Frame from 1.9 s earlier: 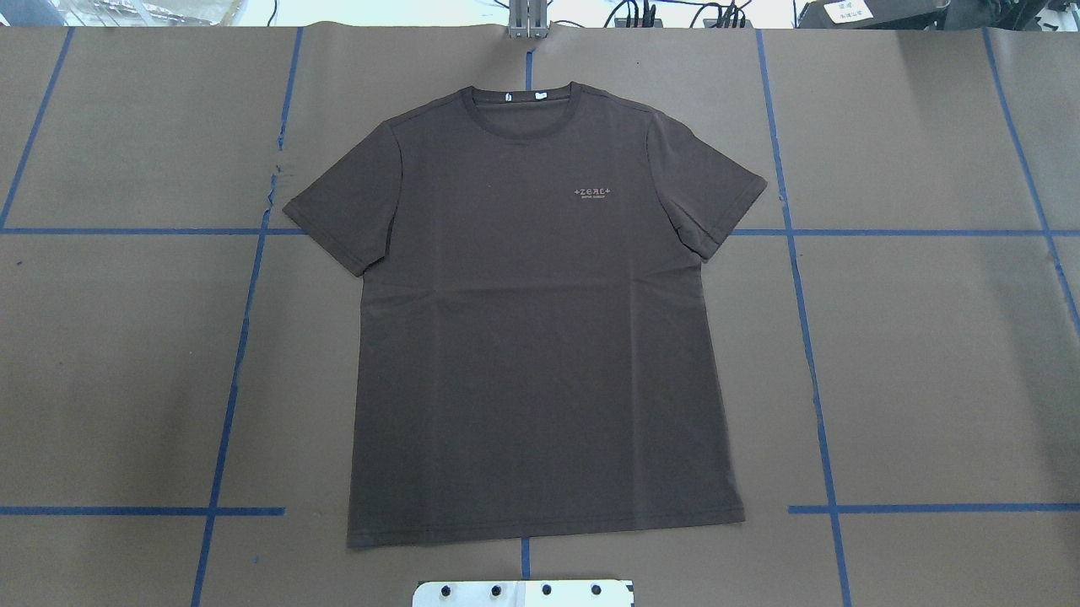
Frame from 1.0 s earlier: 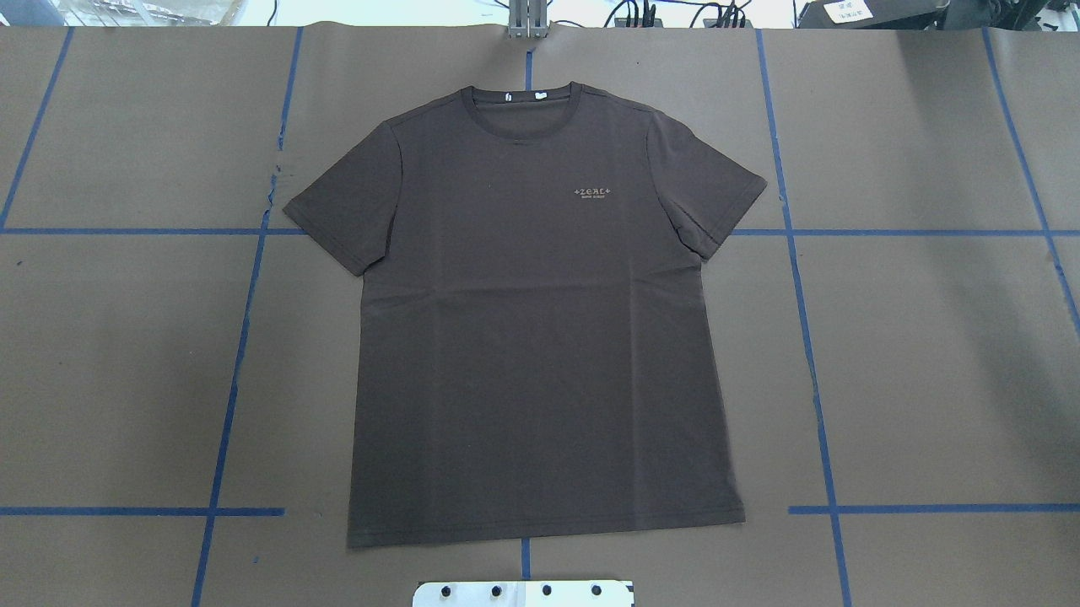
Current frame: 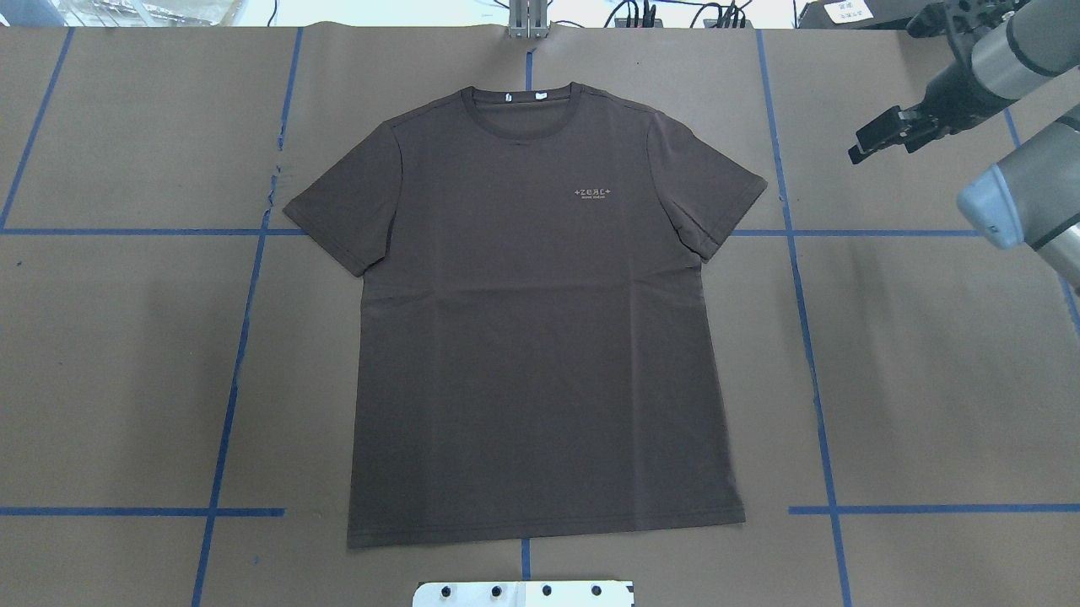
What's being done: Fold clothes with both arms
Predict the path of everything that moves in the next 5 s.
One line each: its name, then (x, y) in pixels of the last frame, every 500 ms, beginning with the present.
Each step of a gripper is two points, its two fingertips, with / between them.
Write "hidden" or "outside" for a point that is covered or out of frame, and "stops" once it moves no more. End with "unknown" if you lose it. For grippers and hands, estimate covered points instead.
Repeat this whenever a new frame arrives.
robot's right gripper: (850, 157)/(901, 147) (763, 148)/(813, 139) (722, 164)/(773, 155) (729, 175)/(778, 167) (729, 182)/(769, 176) (732, 181)/(751, 177) (725, 166)/(726, 166) (699, 147)/(699, 147) (625, 134)/(626, 134) (581, 165)/(600, 160) (552, 158)/(607, 159)

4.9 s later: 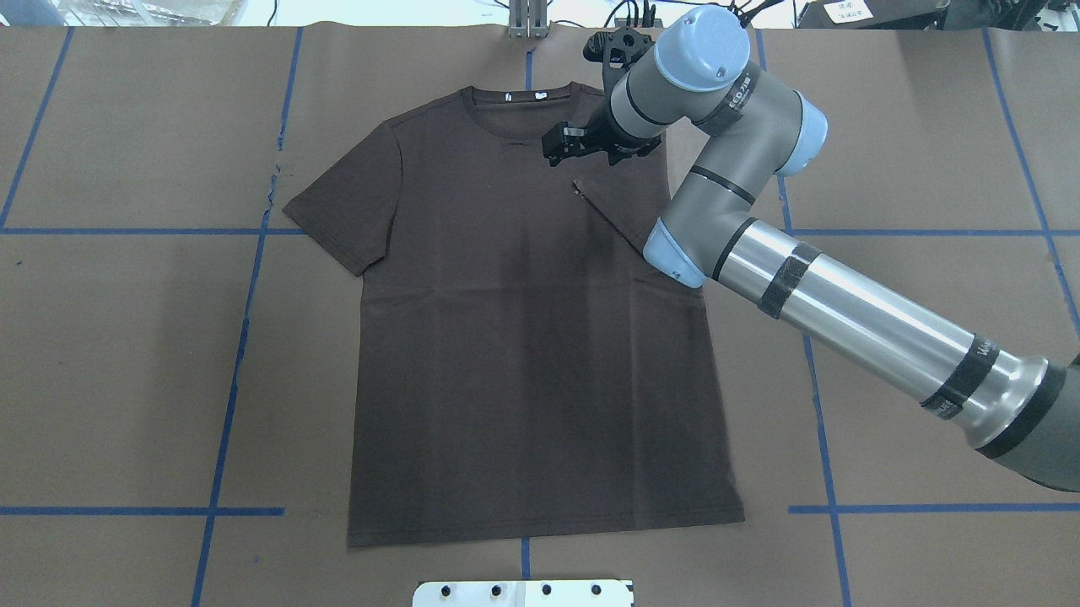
robot's left gripper: outside outside/(55, 72) (151, 120)/(207, 114) (253, 177)/(307, 167) (277, 205)/(329, 195) (273, 201)/(318, 193) (275, 202)/(317, 195) (286, 199)/(310, 195) (298, 197)/(299, 197) (317, 198)/(318, 198) (416, 168)/(417, 168)
robot's right gripper: (556, 162)/(608, 160) (571, 141)/(632, 149) (640, 140)/(702, 154) (649, 147)/(712, 161) (648, 151)/(711, 164) (649, 155)/(712, 169) (650, 158)/(713, 171) stops

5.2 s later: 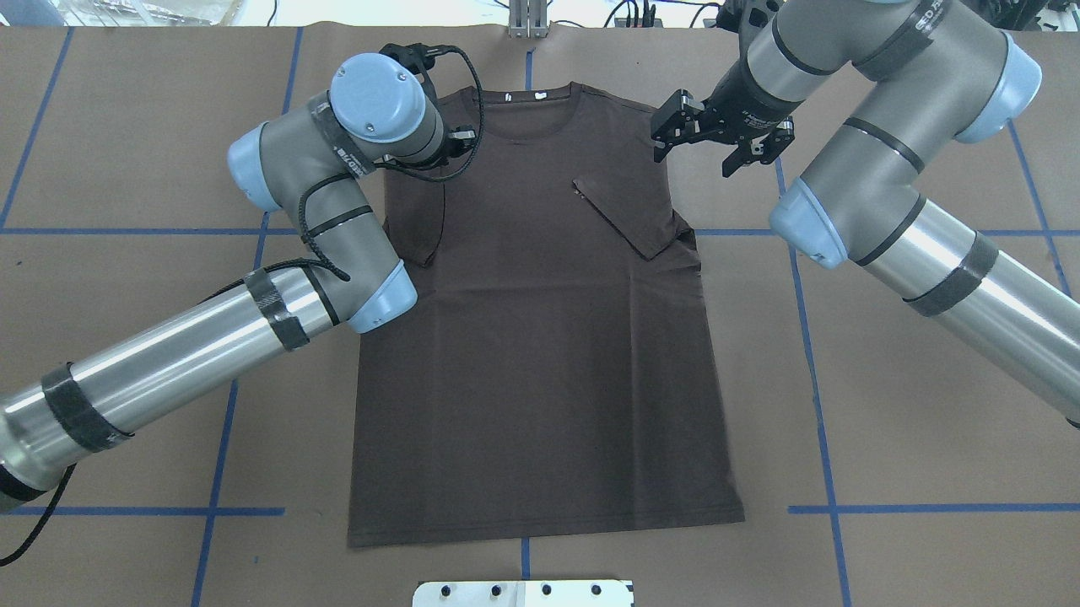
robot's left gripper: (440, 160)/(441, 160) (464, 181)/(465, 181) (455, 190)/(494, 180) (395, 223)/(457, 214) (345, 237)/(414, 230) (342, 236)/(412, 229) (340, 236)/(411, 228) (337, 236)/(408, 228) (335, 237)/(405, 229) (313, 249)/(383, 240) (290, 351)/(357, 329)
robot's right gripper: (658, 157)/(721, 171) (659, 156)/(721, 170) (662, 166)/(724, 180) (675, 280)/(738, 290) (691, 429)/(755, 438) (703, 489)/(767, 498) (705, 502)/(761, 510) (713, 502)/(752, 507) (726, 503)/(736, 504) (725, 502)/(727, 503) (721, 488)/(723, 488)

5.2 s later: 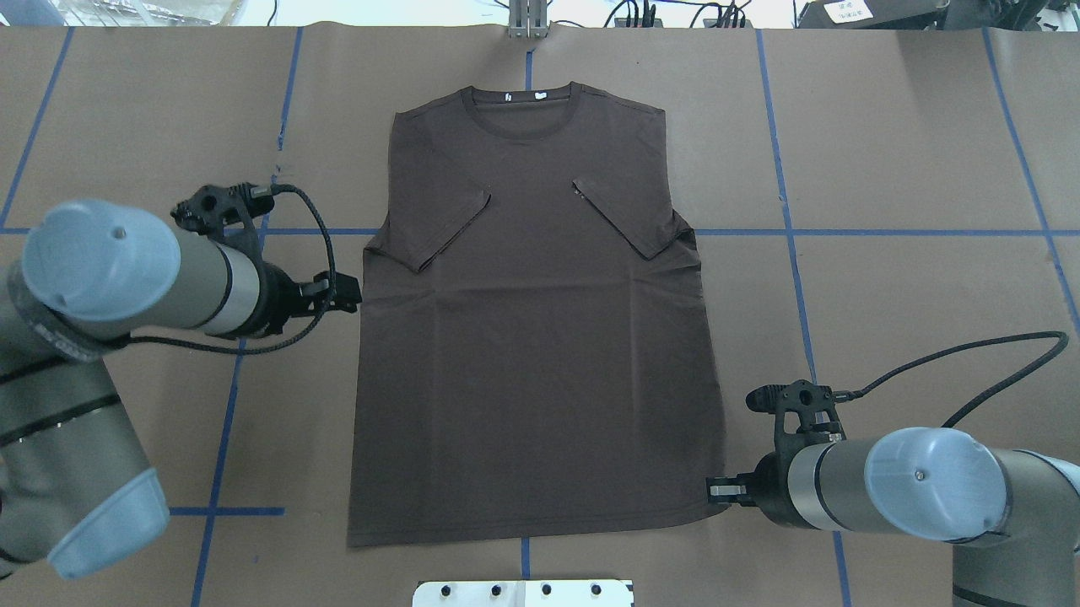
dark brown t-shirt: (535, 325) (535, 325) (535, 325) (535, 325) (535, 325) (535, 325) (537, 337) (546, 375) (540, 364) (536, 314) (535, 285)
robot's left gripper: (309, 407)/(373, 379) (329, 508)/(390, 474) (329, 545)/(384, 512) (334, 549)/(380, 521) (354, 538)/(366, 531) (361, 531)/(362, 530) (343, 535)/(344, 534) (340, 588)/(342, 587) (339, 558)/(341, 557) (320, 404)/(321, 404) (322, 289)/(324, 289)
robot's right gripper: (725, 481)/(727, 481) (725, 477)/(727, 477) (720, 476)/(722, 476) (720, 474)/(722, 474) (721, 469)/(723, 468) (719, 468)/(721, 467) (732, 482)/(734, 481) (766, 536)/(768, 535) (735, 473)/(738, 473) (722, 334)/(724, 334) (705, 224)/(707, 223)

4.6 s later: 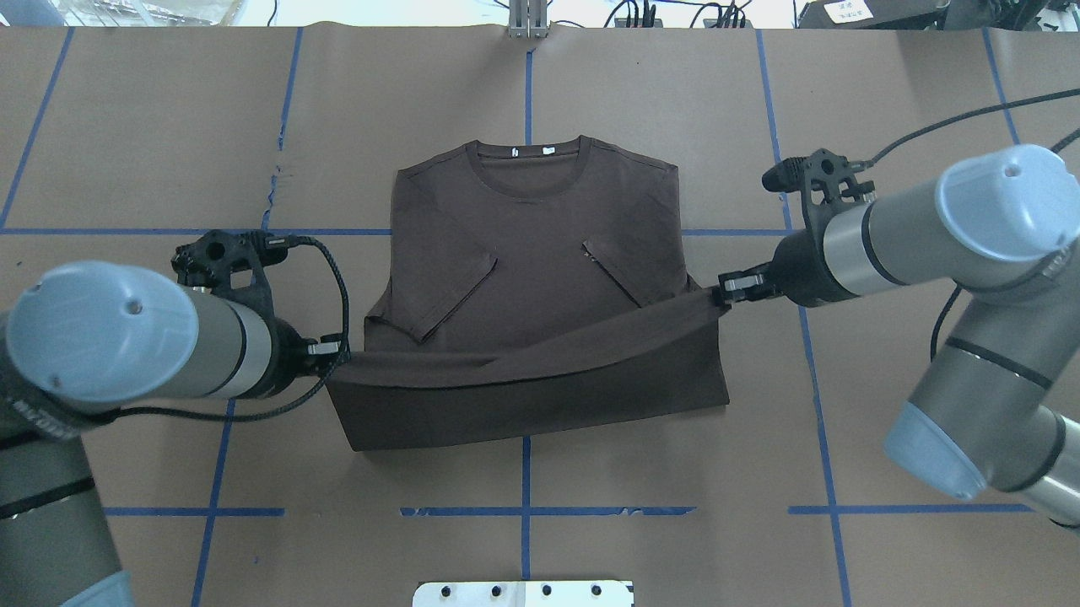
dark brown t-shirt: (535, 298) (535, 280) (534, 265) (534, 259) (535, 258) (534, 253) stops
robot's left gripper: (318, 366)/(320, 366) (326, 266)/(328, 266) (337, 209)/(338, 209) (343, 189)/(345, 189) (365, 175)/(367, 174) (359, 159)/(360, 159) (357, 154)/(359, 153) (363, 150)/(364, 150) (365, 149)/(369, 148) (340, 153)/(393, 139) (340, 154)/(398, 138)
robot's right gripper: (716, 299)/(719, 299) (709, 203)/(711, 203) (702, 169)/(704, 169) (701, 162)/(703, 162) (685, 154)/(687, 154) (685, 152)/(687, 151) (688, 135)/(690, 135) (684, 131)/(686, 131) (681, 136)/(692, 136) (668, 157)/(713, 157) (661, 245)/(717, 255)

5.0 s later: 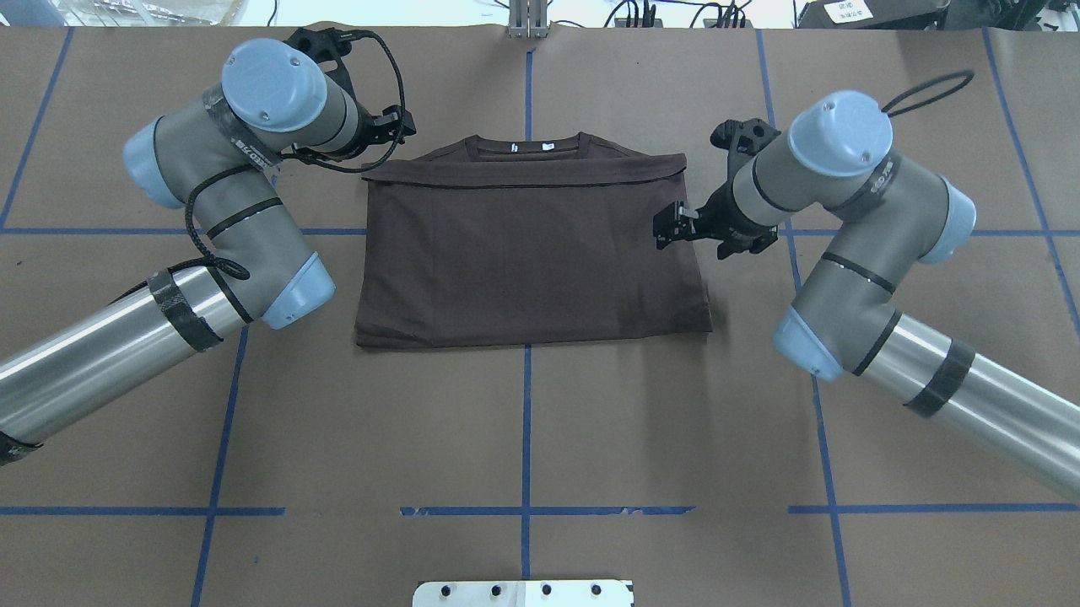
dark brown t-shirt: (532, 246) (532, 246) (532, 246) (539, 255) (568, 288) (603, 333) (659, 441) (663, 454) stops
robot's left gripper: (340, 154)/(398, 138) (337, 157)/(395, 141) (337, 157)/(395, 141) (337, 157)/(394, 142) (337, 157)/(395, 142) (334, 156)/(392, 140) (335, 160)/(393, 142) (365, 247)/(423, 226) (426, 412)/(482, 379) (441, 456)/(488, 426) (451, 451)/(481, 432)
robot's right gripper: (661, 253)/(717, 262) (674, 306)/(731, 314) (672, 320)/(728, 327) (682, 321)/(716, 325) (698, 330)/(700, 330) (752, 465)/(753, 465) outside (701, 556)/(756, 559) (690, 422)/(754, 438) (686, 388)/(749, 407) (685, 385)/(748, 404)

